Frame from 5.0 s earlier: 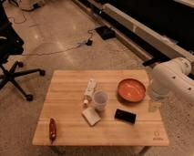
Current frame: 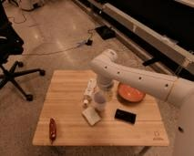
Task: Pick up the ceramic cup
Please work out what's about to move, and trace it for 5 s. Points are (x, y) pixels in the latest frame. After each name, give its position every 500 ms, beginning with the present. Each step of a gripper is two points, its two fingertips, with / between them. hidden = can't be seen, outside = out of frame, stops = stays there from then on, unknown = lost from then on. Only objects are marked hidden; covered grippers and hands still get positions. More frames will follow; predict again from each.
robot's right gripper: (108, 101)/(99, 90) (107, 100)/(98, 90) (106, 100)/(97, 90) (106, 100)/(97, 90) (106, 100)/(96, 89) (108, 100)/(95, 85) (105, 103)/(90, 88) (99, 103)/(84, 89) (94, 101)/(79, 88) (94, 96)/(79, 83) (96, 94)/(81, 81)

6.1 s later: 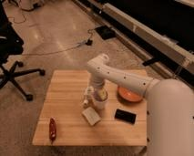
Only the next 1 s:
pale lavender cup: (100, 99) (99, 97) (99, 95)
robot's right gripper: (101, 98)/(88, 87) (97, 95)/(91, 90) (93, 88)/(92, 88)

